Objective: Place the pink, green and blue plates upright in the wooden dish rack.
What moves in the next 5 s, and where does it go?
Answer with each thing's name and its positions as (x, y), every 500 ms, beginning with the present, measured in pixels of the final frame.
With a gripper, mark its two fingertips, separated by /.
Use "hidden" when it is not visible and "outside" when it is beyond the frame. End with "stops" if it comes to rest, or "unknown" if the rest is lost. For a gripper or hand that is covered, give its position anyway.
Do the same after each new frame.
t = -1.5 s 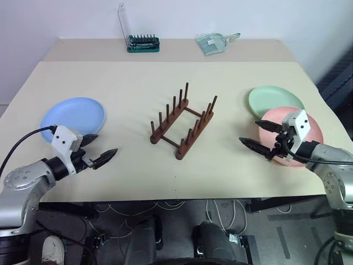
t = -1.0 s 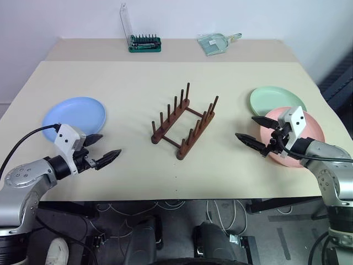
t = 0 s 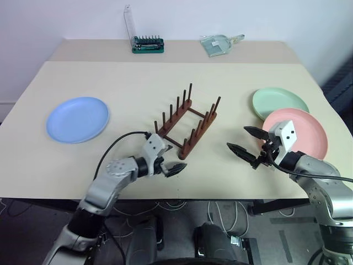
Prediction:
wooden dish rack: (185, 123) (180, 114) (175, 106) (181, 111) (193, 124) (200, 130) (200, 130) (200, 121) (200, 118) stops
left gripper: (173, 147)/(188, 164) (170, 139)/(180, 150) (168, 130)/(172, 135) (168, 133)/(171, 140) (168, 139)/(172, 152) (159, 140)/(164, 158) (172, 162)/(173, 165) (172, 140)/(173, 142) (170, 139)/(172, 141) (172, 149)/(173, 152) (182, 155)/(183, 158)
right gripper: (243, 128)/(227, 143) (241, 126)/(224, 141) (239, 125)/(221, 140) (238, 130)/(220, 145) (237, 139)/(220, 154) (236, 145)/(222, 158) (226, 153)/(224, 156) (221, 142)/(219, 144) (223, 138)/(221, 141) (241, 139)/(233, 148) (273, 141)/(258, 154)

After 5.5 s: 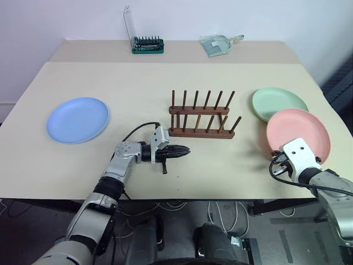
pink plate: (298, 138) (303, 120) (276, 79) (246, 56) (239, 59) (238, 77) (236, 94) (233, 98) (230, 97) stops
green plate: (278, 105) (278, 105) (278, 105) (278, 105) (278, 105) (278, 105) (278, 105) (276, 105) (274, 104) (283, 82) (302, 25)
left gripper: (189, 149)/(191, 151) (188, 145)/(189, 147) (165, 130)/(167, 132) (162, 121)/(164, 123) (163, 126)/(165, 128) (163, 131)/(164, 133) (162, 134)/(163, 137) stops
right gripper: (277, 150)/(274, 153) (282, 138)/(279, 140) (261, 100)/(258, 103) (247, 72)/(241, 75) (249, 68)/(244, 70) (250, 77)/(246, 79) (250, 86)/(246, 87) (277, 89)/(262, 96) (280, 110)/(267, 120) (275, 92)/(269, 95) (284, 34)/(275, 38)

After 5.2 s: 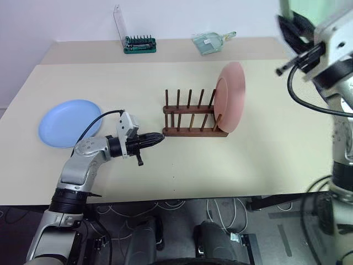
green plate: (310, 3) (204, 50) (210, 73) (209, 83) (207, 97) stops
blue plate: (74, 121) (74, 121) (74, 121) (74, 121) (74, 121) (74, 121) (74, 121) (75, 118) (111, 61) (145, 38) (152, 40)
left gripper: (163, 135)/(165, 137) (160, 134)/(162, 137) (159, 135)/(160, 138) (158, 134)/(160, 137) (158, 134)/(160, 137) (105, 130)/(111, 130) (52, 127)/(63, 124) (46, 126)/(51, 124) (76, 60)/(79, 60) (106, 27)/(110, 26) (114, 23)/(119, 21)
right gripper: (288, 10)/(277, 15) (208, 62)/(202, 64) (214, 76)/(208, 76) (214, 79)/(206, 80) (218, 70)/(201, 78) (204, 68)/(189, 86) (191, 65)/(177, 93) (185, 74)/(173, 103) (173, 73)/(165, 104) (159, 70)/(157, 100) (155, 77)/(156, 94)

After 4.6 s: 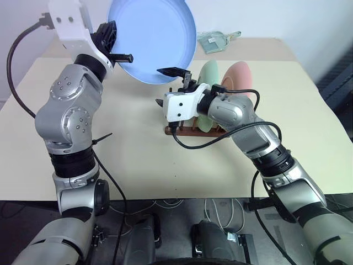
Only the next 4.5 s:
blue plate: (152, 36) (152, 41) (156, 45) (161, 50) (166, 56) (173, 66) (176, 84) (177, 95) stops
left gripper: (112, 23)/(115, 21) (114, 23)/(120, 21) (100, 36)/(123, 30) (114, 75)/(134, 79) (128, 114)/(145, 128) (134, 123)/(150, 140) (134, 124)/(150, 141) (136, 123)/(151, 140) (133, 123)/(149, 138) (130, 124)/(145, 138)
right gripper: (157, 70)/(156, 99) (155, 79)/(156, 93) (156, 81)/(157, 87) (161, 75)/(159, 79) (166, 69)/(161, 71) (173, 71)/(168, 71) (178, 76)/(166, 76) (188, 64)/(167, 76) (231, 77)/(207, 98) (287, 118)/(263, 132)

